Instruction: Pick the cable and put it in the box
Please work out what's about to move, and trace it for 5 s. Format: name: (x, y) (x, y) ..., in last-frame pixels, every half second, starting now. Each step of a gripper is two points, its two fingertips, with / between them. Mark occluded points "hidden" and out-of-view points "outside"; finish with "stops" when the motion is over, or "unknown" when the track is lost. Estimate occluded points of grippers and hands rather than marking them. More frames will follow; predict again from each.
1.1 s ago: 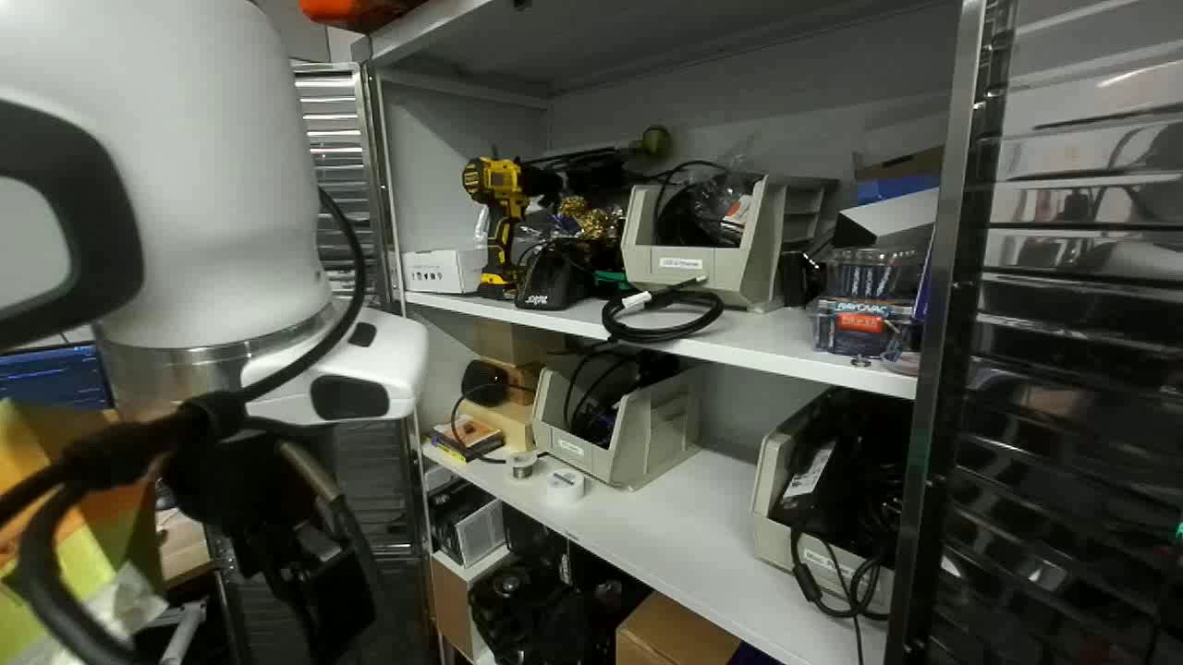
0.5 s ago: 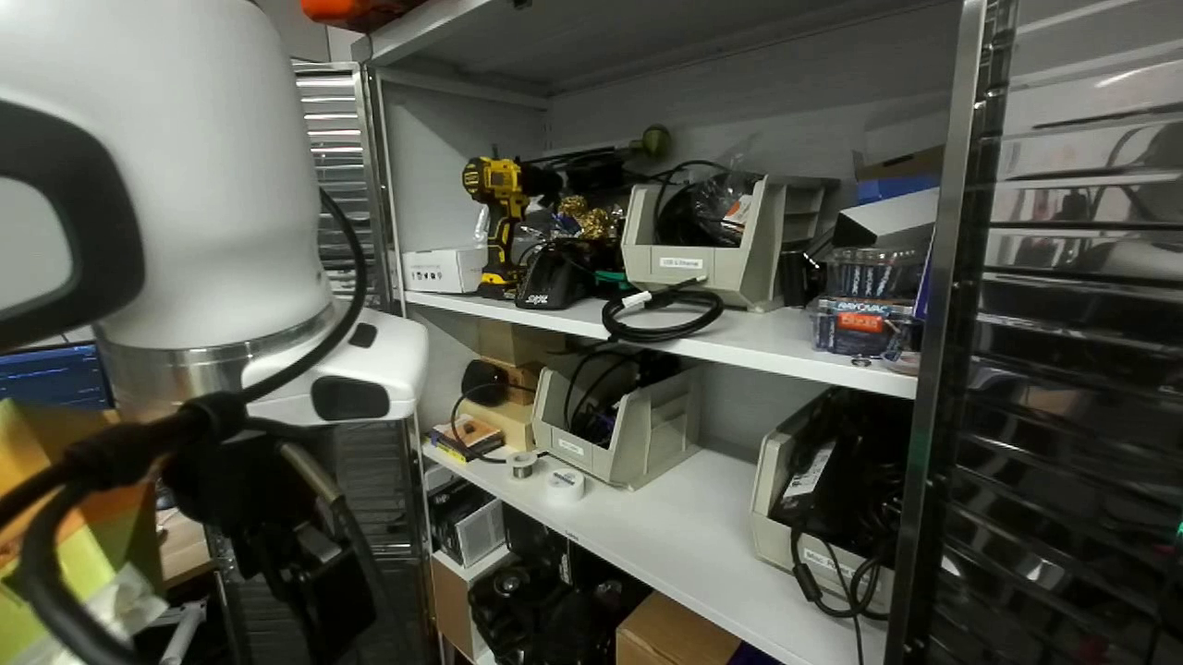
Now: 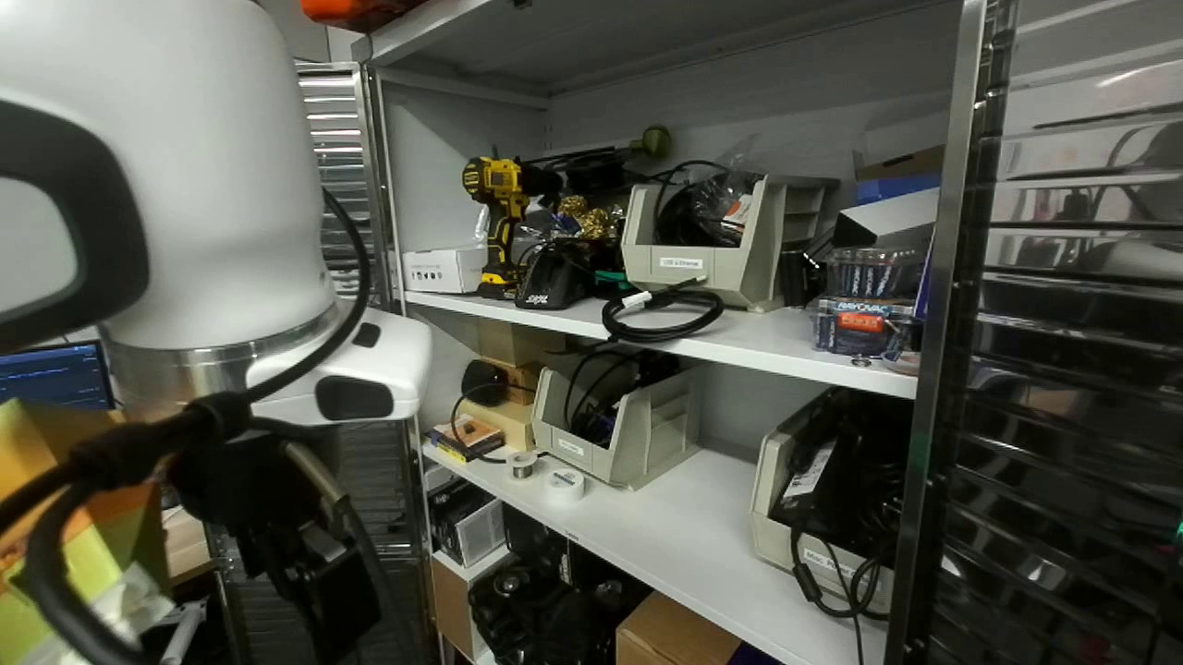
coiled black cable: (662, 312) (662, 312) (662, 312) (662, 312) (662, 312) (661, 312) (647, 309) (633, 303) (622, 255) (661, 191) (695, 171)
gripper: (338, 654)/(268, 574) (486, 529)/(418, 469) (596, 388)/(536, 345) (646, 351)/(596, 313) (668, 347)/(625, 307) (668, 364)/(632, 328) (663, 342)/(650, 331) (671, 336)/(666, 332) (651, 289)/(646, 285) (690, 172)/(684, 170) (731, 179)/(726, 178)

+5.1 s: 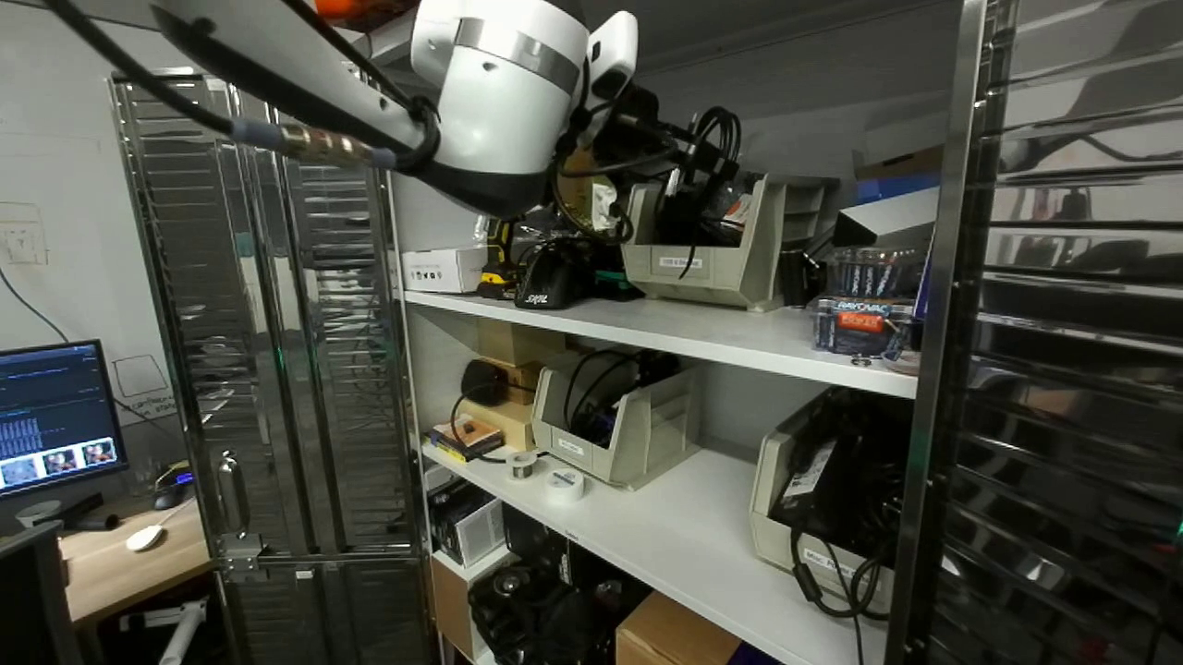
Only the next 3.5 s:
coiled black cable: (701, 172) (710, 138) (717, 173) (714, 194) (708, 207) stops
gripper: (733, 174)/(727, 172) (744, 136)/(739, 134) (743, 189)/(739, 187) (757, 157)/(731, 148) (731, 171)/(691, 161) (669, 211)/(627, 198) (649, 275)/(602, 265) (593, 369)/(538, 349)

